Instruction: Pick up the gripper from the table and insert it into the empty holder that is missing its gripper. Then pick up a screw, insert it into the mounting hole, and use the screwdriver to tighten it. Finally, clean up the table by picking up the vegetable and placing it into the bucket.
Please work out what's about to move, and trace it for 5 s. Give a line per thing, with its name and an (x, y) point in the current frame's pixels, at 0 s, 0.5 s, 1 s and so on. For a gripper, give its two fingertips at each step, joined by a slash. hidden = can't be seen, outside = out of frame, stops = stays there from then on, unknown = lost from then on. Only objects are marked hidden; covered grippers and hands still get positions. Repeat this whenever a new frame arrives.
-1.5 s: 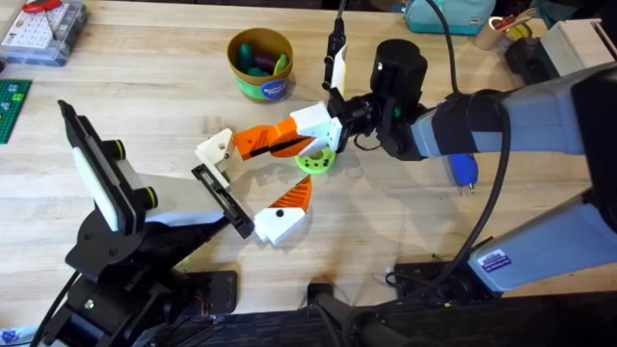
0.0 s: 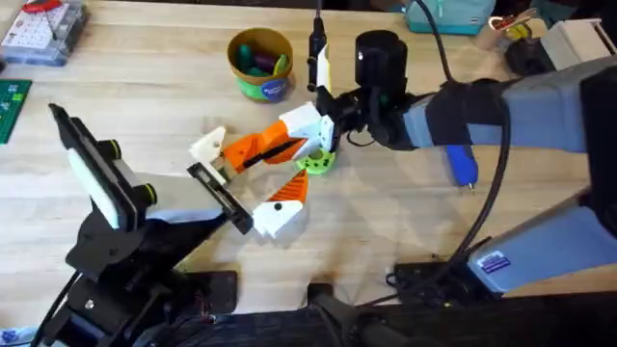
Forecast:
orange gripper finger piece: (244, 151) (241, 148) (242, 137) (245, 127) (244, 134) (244, 141) (242, 145) (238, 143) stops
left gripper: (225, 127)/(306, 169) (222, 126)/(304, 166) (223, 126)/(305, 167) (228, 128)/(308, 171) (227, 128)/(308, 170) (225, 127)/(307, 169) (223, 127)/(305, 167) (218, 126)/(302, 163) (214, 124)/(298, 159) (219, 126)/(301, 163) (223, 127)/(305, 167)
right gripper: (243, 164)/(250, 163) (242, 161)/(247, 161) (241, 151)/(247, 151) (240, 141)/(247, 141) (241, 148)/(248, 148) (242, 156)/(248, 155) (241, 159)/(247, 158) (235, 157)/(241, 156) (229, 154)/(236, 154) (228, 158)/(235, 157) (227, 161)/(234, 160)

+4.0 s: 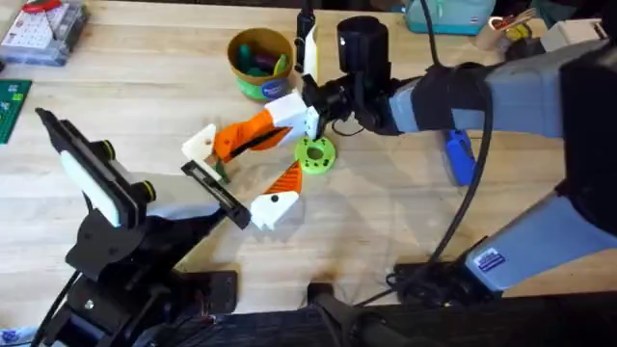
left gripper: (214, 124)/(298, 159) (219, 126)/(301, 163) (223, 127)/(305, 167) (226, 128)/(307, 170) (223, 126)/(305, 167) (221, 126)/(304, 166) (222, 126)/(304, 166) (221, 126)/(303, 165) (222, 126)/(304, 167) (228, 129)/(309, 173) (232, 132)/(312, 177)
right gripper: (229, 154)/(236, 154) (228, 158)/(235, 157) (227, 161)/(234, 160) (226, 164)/(233, 163) (223, 162)/(230, 161) (220, 159)/(227, 159) (220, 158)/(227, 158) (219, 158)/(226, 158) (218, 157)/(225, 159) (215, 152)/(226, 164) (210, 147)/(228, 167)

